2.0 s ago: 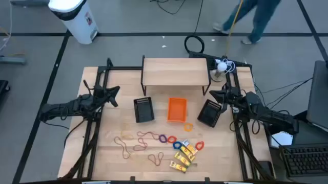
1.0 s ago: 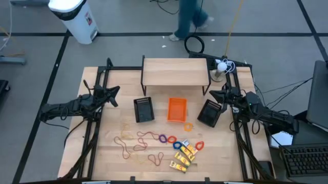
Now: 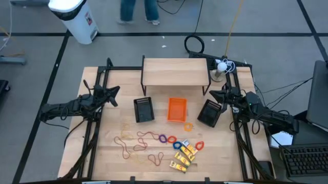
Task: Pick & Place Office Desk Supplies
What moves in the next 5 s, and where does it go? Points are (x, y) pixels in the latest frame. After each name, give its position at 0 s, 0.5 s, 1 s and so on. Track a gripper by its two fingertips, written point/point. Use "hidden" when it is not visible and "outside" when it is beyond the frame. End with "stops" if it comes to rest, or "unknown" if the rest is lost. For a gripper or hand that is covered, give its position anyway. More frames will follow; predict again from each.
yellow rubber band: (126, 132) (126, 132) (126, 132) (126, 132) (126, 132) (126, 132) (126, 132) (126, 132) (126, 132) (127, 131) (123, 121)
robot's left gripper: (119, 86)/(120, 87) (120, 87)/(120, 87) (120, 87)/(120, 88) (120, 84)/(121, 84) (126, 102)/(126, 103) (125, 123)/(128, 128) (121, 127)/(127, 132) (122, 129)/(127, 133) (125, 131)/(125, 131) (130, 124)/(130, 124) (120, 106)/(120, 106)

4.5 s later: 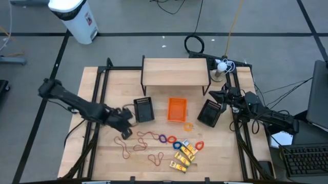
yellow rubber band: (127, 131) (123, 121) (120, 110) (127, 108) (140, 110) (144, 113) (144, 115) stops
robot's left gripper: (130, 124)/(130, 124) (120, 106)/(120, 106) (115, 100)/(115, 100) (131, 100)/(131, 100) (142, 103)/(142, 103) (142, 109)/(142, 109) (141, 109)/(143, 114) (133, 96)/(134, 99) (132, 98)/(132, 98) (133, 102)/(133, 102) (134, 103)/(134, 103)

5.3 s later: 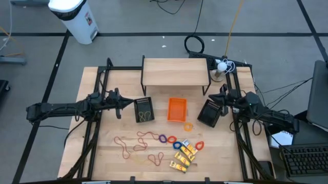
red coiled hair tie: (200, 146) (200, 146) (200, 146) (200, 146) (200, 146) (200, 145) (198, 144) (199, 136) (200, 121) (190, 116) (180, 113)
robot's right gripper: (208, 96)/(208, 96) (205, 105)/(205, 105) (200, 131)/(199, 127) (199, 143)/(197, 137) (200, 148)/(198, 142) (201, 145)/(200, 141) (199, 143)/(199, 143) (201, 134)/(201, 134) (207, 118)/(207, 118) (194, 112)/(194, 112) (181, 110)/(181, 110)

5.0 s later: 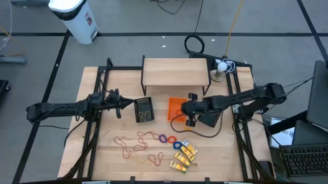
robot's right gripper: (181, 110)/(181, 110) (179, 110)/(179, 110) (180, 111)/(181, 104) (199, 112)/(198, 104) (207, 110)/(207, 110) (200, 119)/(200, 119) (192, 132)/(192, 132) (189, 150)/(189, 147) (186, 150)/(190, 143) (190, 148)/(193, 142) (194, 151)/(196, 144)

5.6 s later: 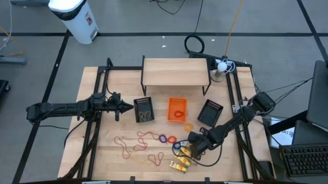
yellow and white glue tube: (189, 145) (184, 143) (193, 127) (195, 121) (196, 120) (196, 120) (199, 117) (207, 112) (211, 112) (210, 115) (210, 116)
robot's right gripper: (192, 147)/(193, 144) (185, 145)/(186, 141) (190, 129)/(190, 125) (192, 121)/(193, 118) (195, 121)/(196, 118) (195, 121)/(196, 119) (196, 121)/(196, 118) (211, 114)/(212, 112) (216, 116)/(218, 114) (217, 118)/(219, 115) (214, 114)/(218, 109)

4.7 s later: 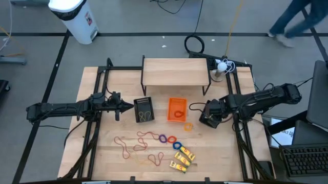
robot's left gripper: (134, 106)/(134, 106) (134, 106)/(134, 107) (134, 106)/(134, 106) (134, 105)/(134, 106) (133, 101)/(133, 101) (132, 98)/(132, 98) (135, 111)/(135, 111) (147, 132)/(147, 133) (132, 138)/(133, 143) (141, 144)/(142, 150) (143, 145)/(144, 152)
robot's right gripper: (216, 117)/(220, 113) (200, 109)/(202, 103) (206, 106)/(206, 105) (205, 104)/(205, 104) (204, 106)/(204, 106) (204, 103)/(204, 103) stops

